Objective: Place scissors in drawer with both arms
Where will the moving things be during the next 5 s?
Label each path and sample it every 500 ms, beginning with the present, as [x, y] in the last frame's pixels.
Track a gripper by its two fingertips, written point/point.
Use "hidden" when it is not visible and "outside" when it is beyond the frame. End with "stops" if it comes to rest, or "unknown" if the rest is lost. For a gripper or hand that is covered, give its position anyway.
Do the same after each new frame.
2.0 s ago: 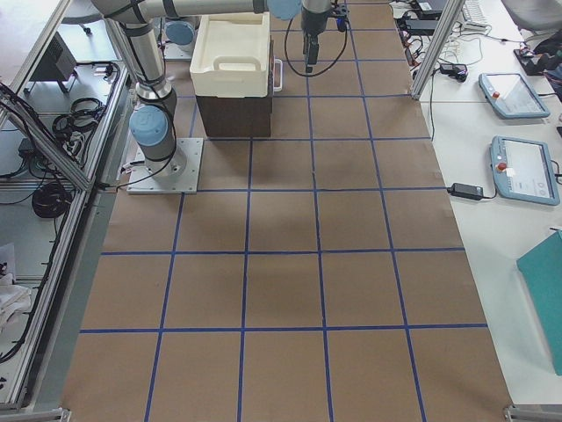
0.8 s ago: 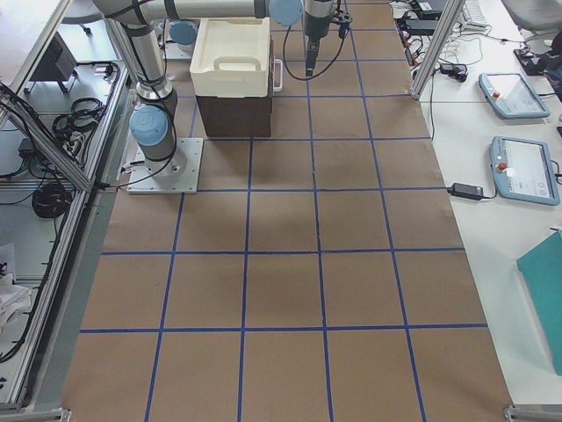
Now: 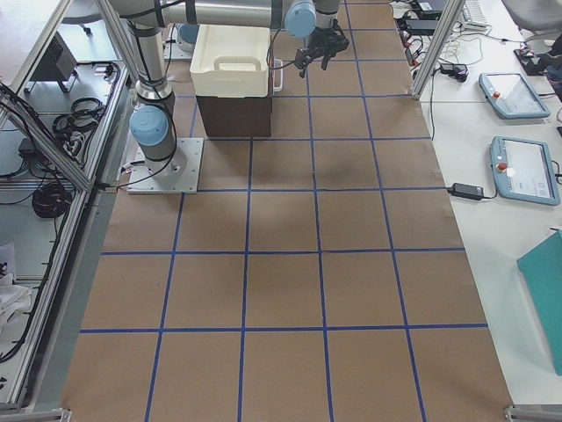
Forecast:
robot's left gripper: outside outside [329, 3]/[314, 2] [330, 10]/[316, 9] [329, 14]/[316, 12] [327, 16]/[316, 14] [327, 16]/[317, 15] [325, 17]/[318, 15] [325, 16]/[319, 15] [327, 12]/[322, 11] [327, 0]/outside
robot's right gripper: [322, 70]/[302, 77] [316, 74]/[294, 75] [312, 77]/[290, 75] [308, 77]/[287, 73] [304, 80]/[284, 75] [304, 80]/[284, 74] [301, 81]/[281, 73] [299, 82]/[279, 74] [297, 83]/[277, 75] stops

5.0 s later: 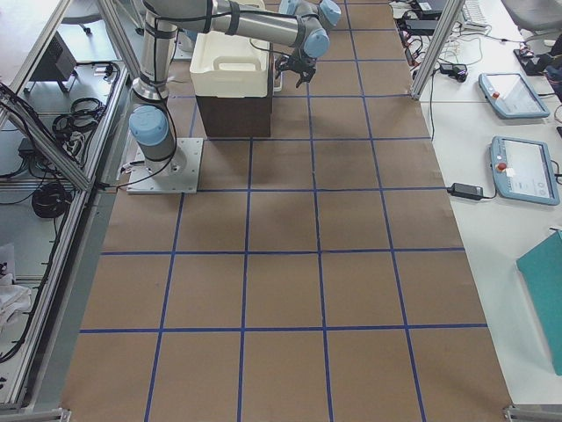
wooden drawer with white handle: [249, 80] [251, 80] [255, 80] [259, 80] [264, 80] [270, 80] [276, 80] [280, 81] [283, 81] [286, 81] [289, 82]
robot's right gripper: [295, 87]/[277, 78] [297, 87]/[278, 79] [301, 87]/[281, 80] [307, 85]/[287, 81] [311, 84]/[292, 81] [319, 84]/[299, 82] [324, 83]/[305, 81] [329, 83]/[310, 82] [333, 83]/[314, 82] [337, 84]/[317, 84] [340, 84]/[320, 83]

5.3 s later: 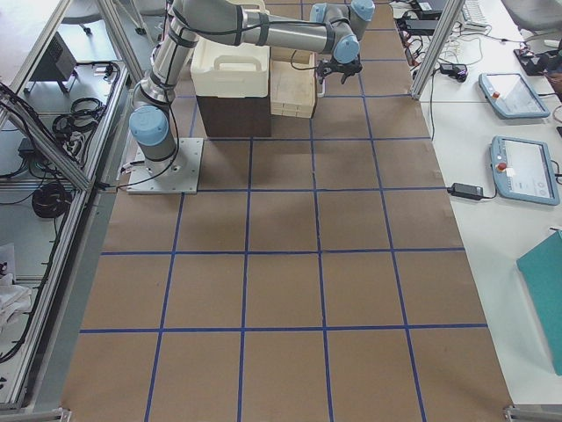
orange-handled scissors: hidden hidden hidden hidden hidden hidden hidden hidden [302, 54] [303, 60] [301, 66]
robot's left gripper: outside outside outside outside outside [311, 9]/[304, 9] [312, 22]/[305, 22] [311, 37]/[304, 37] [307, 49]/[300, 49] [308, 56]/[301, 56] [305, 64]/[298, 64]
robot's right gripper: [341, 84]/[321, 83] [344, 83]/[324, 84] [344, 80]/[324, 80] [343, 71]/[323, 73] [344, 68]/[328, 77] [343, 66]/[330, 79] [337, 68]/[329, 83] [334, 66]/[328, 82] [330, 62]/[325, 79] stops

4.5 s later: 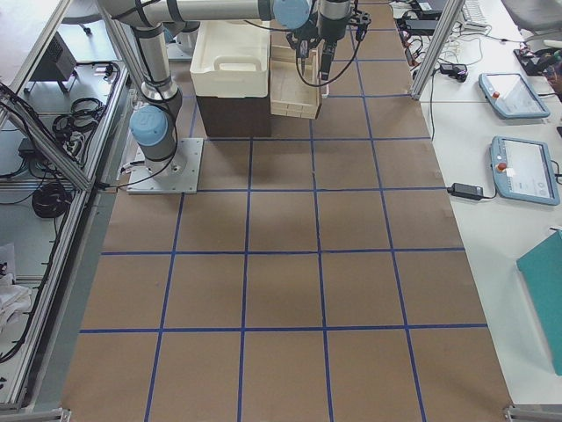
orange-handled scissors: [303, 60] [301, 65] [299, 70] [296, 75] [295, 76] [294, 77] stops
robot's left gripper: [308, 56]/[301, 56] [305, 64]/[298, 63] [302, 68]/[295, 68] [302, 71]/[295, 71] [301, 73]/[294, 73] [299, 74]/[292, 74] [298, 75]/[291, 74] [297, 76]/[288, 75] [298, 74]/[284, 73] [309, 48]/[293, 48] outside
robot's right gripper: [329, 62]/[325, 79] [328, 63]/[325, 81] [327, 65]/[324, 83] [327, 65]/[323, 83] [326, 66]/[323, 83] [325, 64]/[321, 81] [323, 65]/[319, 82] [322, 65]/[318, 82] [320, 63]/[317, 81] [320, 63]/[316, 80] [314, 56]/[313, 73]

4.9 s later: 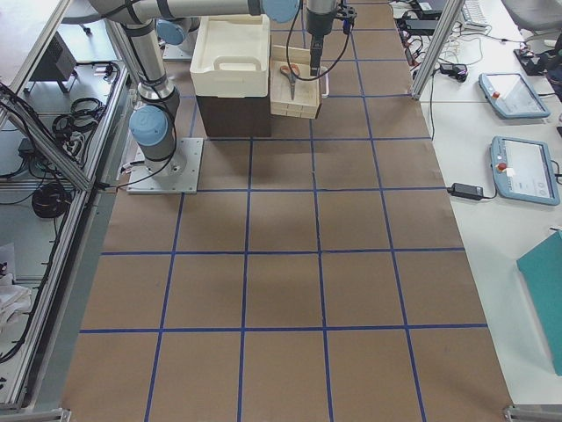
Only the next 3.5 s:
robot's left gripper: [321, 7]/[303, 10] outside outside outside outside stops
robot's right gripper: [316, 59]/[314, 76] [310, 52]/[311, 69] [303, 52]/[305, 69] stops

